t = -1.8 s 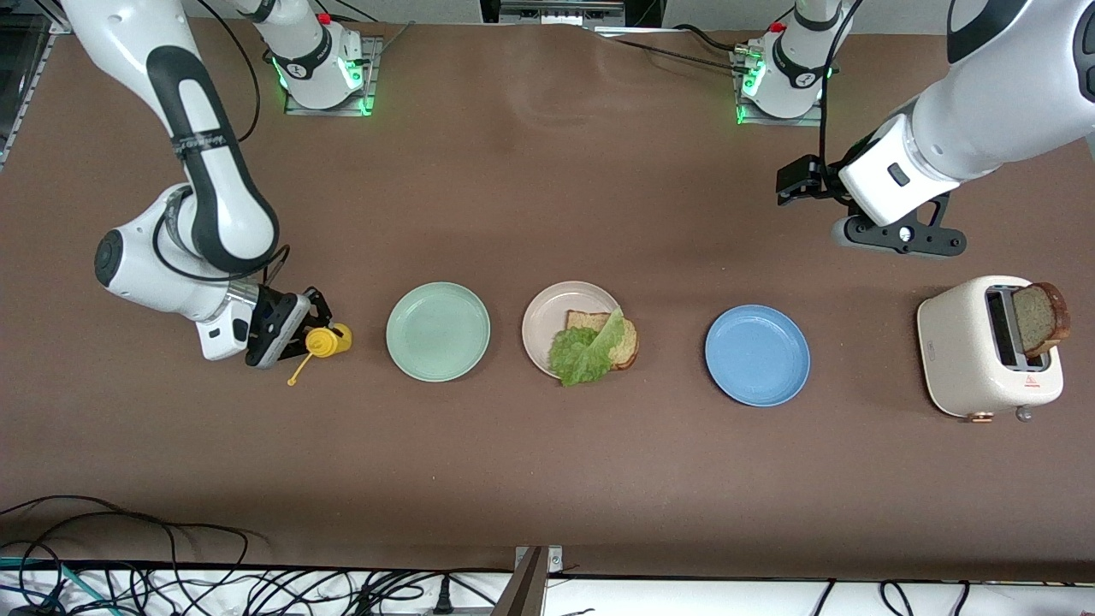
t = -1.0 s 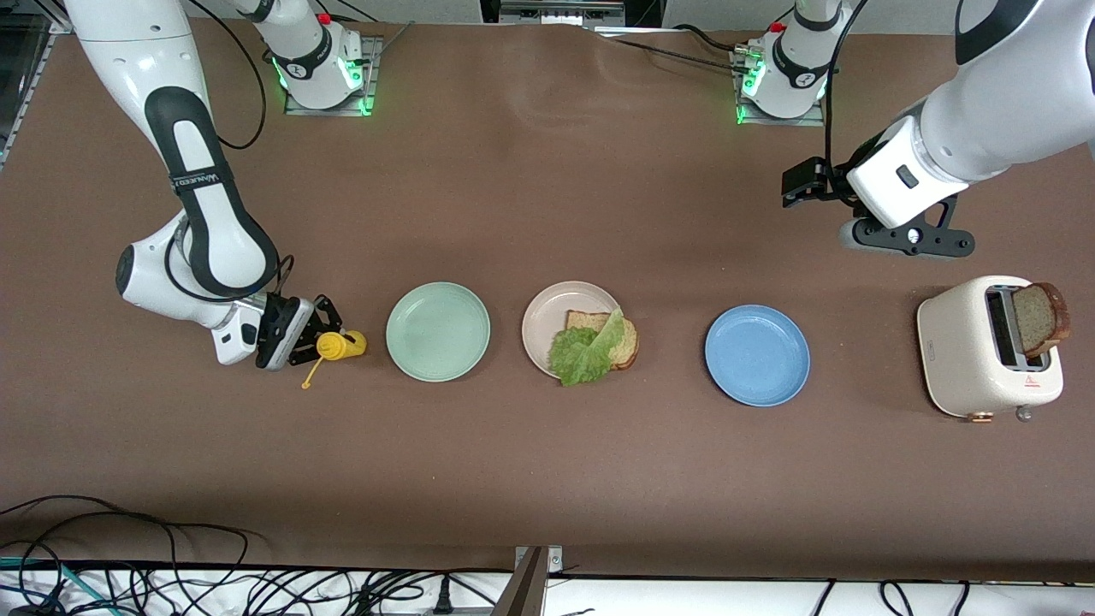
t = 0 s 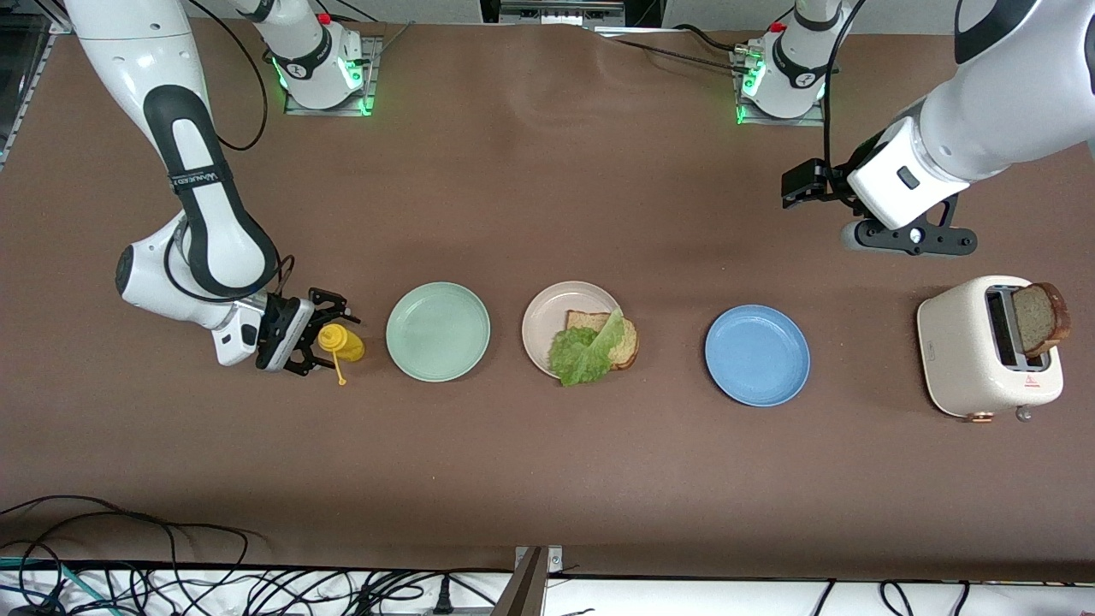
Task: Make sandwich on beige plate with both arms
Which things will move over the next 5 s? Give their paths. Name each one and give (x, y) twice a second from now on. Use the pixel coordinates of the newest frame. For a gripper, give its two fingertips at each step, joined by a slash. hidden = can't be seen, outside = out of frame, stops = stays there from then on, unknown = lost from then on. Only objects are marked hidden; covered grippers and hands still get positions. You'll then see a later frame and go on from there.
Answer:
robot's left gripper: (788, 200)/(852, 207) (788, 200)/(852, 207) (788, 200)/(852, 207) (788, 200)/(852, 207) (788, 200)/(853, 207) (789, 200)/(854, 207) (789, 200)/(854, 207) (789, 201)/(854, 207) (795, 235)/(861, 240) (800, 240)/(865, 244) (839, 235)/(909, 239)
robot's right gripper: (334, 363)/(356, 322) (330, 360)/(351, 318) (312, 356)/(334, 314) (294, 335)/(318, 294) (267, 308)/(301, 274) (219, 283)/(266, 266) (152, 240)/(212, 235) (138, 236)/(198, 235) (128, 231)/(190, 230) stops

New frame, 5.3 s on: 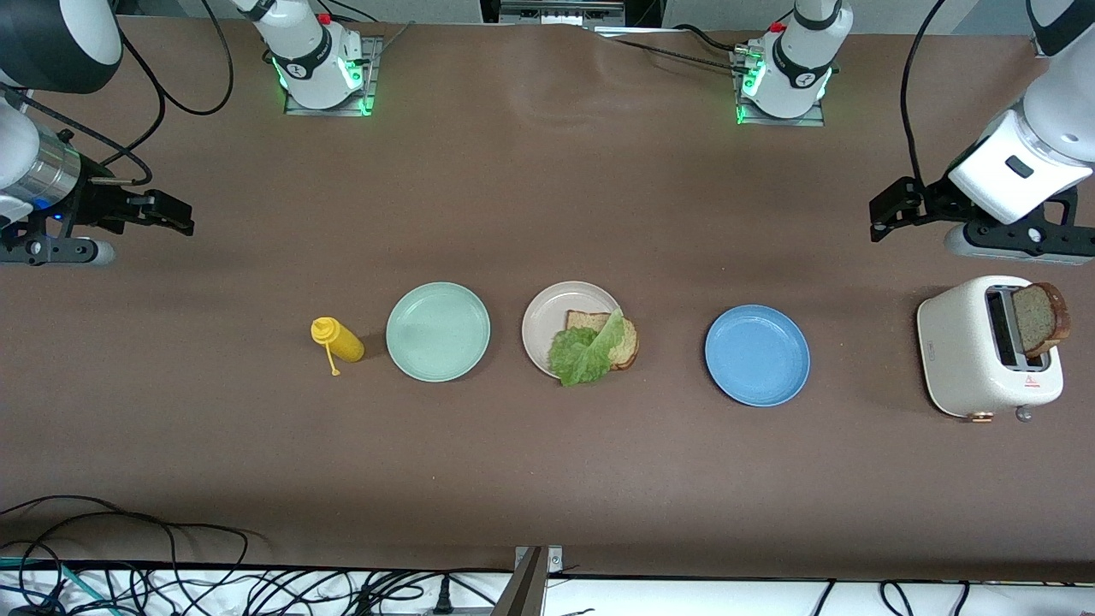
slice of toasted bread: (1037, 320) (1037, 320) (1037, 320) (1037, 320) (1037, 320) (1043, 320) (1053, 318) (1054, 309) (913, 319) (776, 319) (648, 312)
robot's left gripper: (875, 234)/(947, 241) (912, 245)/(984, 246) (995, 283)/(1067, 279) (1021, 323)/(1084, 324) (1017, 315)/(1068, 319) (1041, 313)/(1050, 314) (1062, 307)/(1068, 308) (1072, 292)/(1078, 293) (964, 300)/(970, 302) (770, 302)/(774, 305) (661, 299)/(665, 302)

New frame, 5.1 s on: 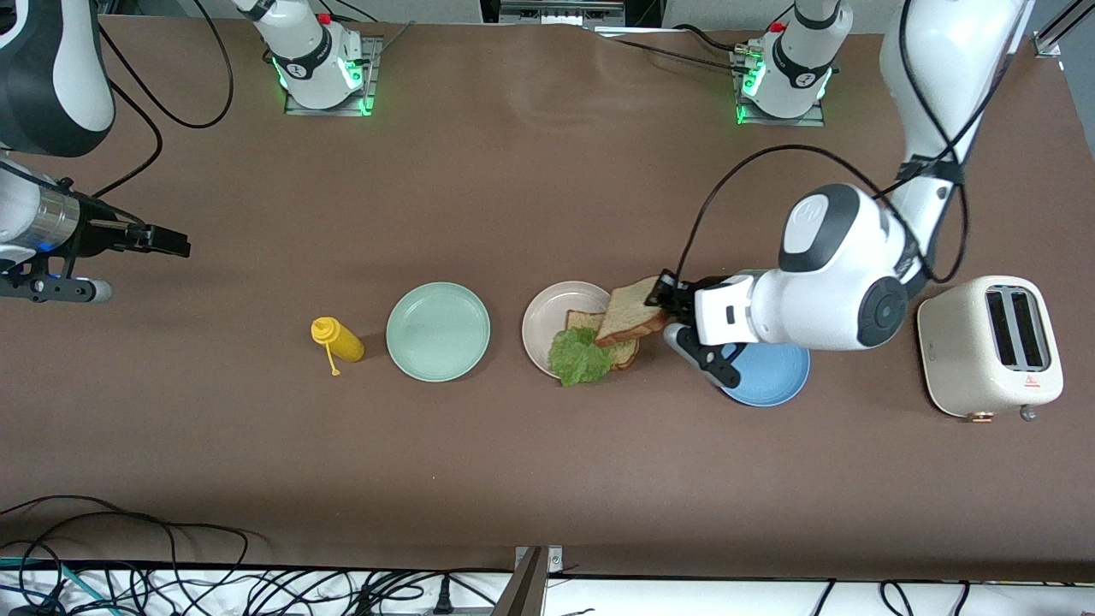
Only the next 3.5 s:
slice of toasted bread: (631, 311) (605, 317) (585, 323) stops
robot's left gripper: (651, 299)/(654, 302) (606, 316)/(609, 318) (597, 315)/(600, 317) (600, 316)/(624, 333) (640, 333)/(674, 360) (698, 322)/(745, 351) (829, 274)/(895, 297) (880, 220)/(950, 237)
robot's right gripper: (125, 245)/(185, 251) (125, 245)/(184, 251) (128, 247)/(187, 253) (129, 248)/(187, 253) (126, 252)/(185, 257) (103, 258)/(167, 263) (121, 241)/(191, 239) (111, 240)/(183, 238)

